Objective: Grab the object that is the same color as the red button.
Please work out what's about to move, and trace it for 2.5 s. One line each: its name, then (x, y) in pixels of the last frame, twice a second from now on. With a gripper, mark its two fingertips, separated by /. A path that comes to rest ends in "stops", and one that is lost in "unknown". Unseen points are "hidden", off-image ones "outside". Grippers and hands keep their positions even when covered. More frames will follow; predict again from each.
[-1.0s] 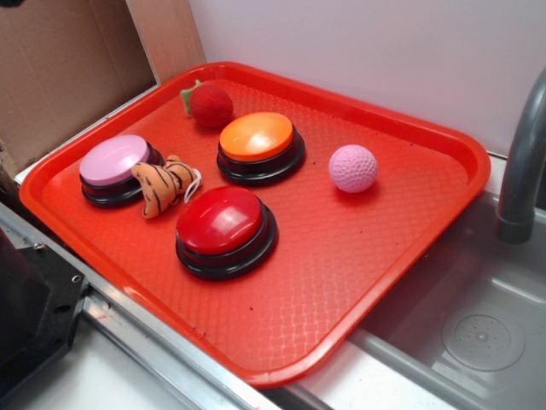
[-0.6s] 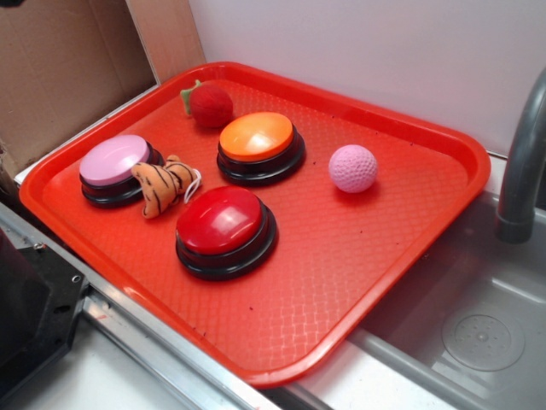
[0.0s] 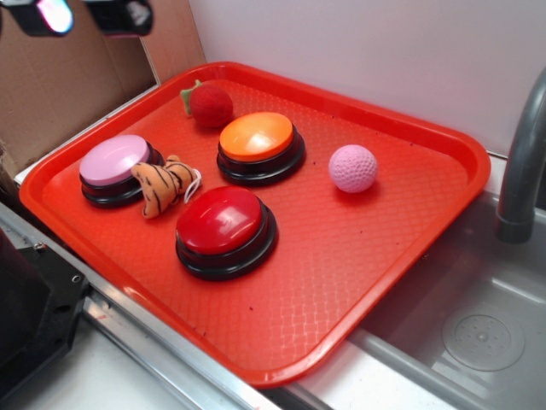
red plush strawberry: (208, 104) (208, 104) (208, 104) (209, 104) (213, 102) (212, 85)
robot's right gripper: (79, 32)/(145, 30) (156, 58)/(220, 39) (190, 90)/(244, 67) (195, 110)/(246, 91) (203, 111)/(241, 98) (207, 80)/(240, 76)

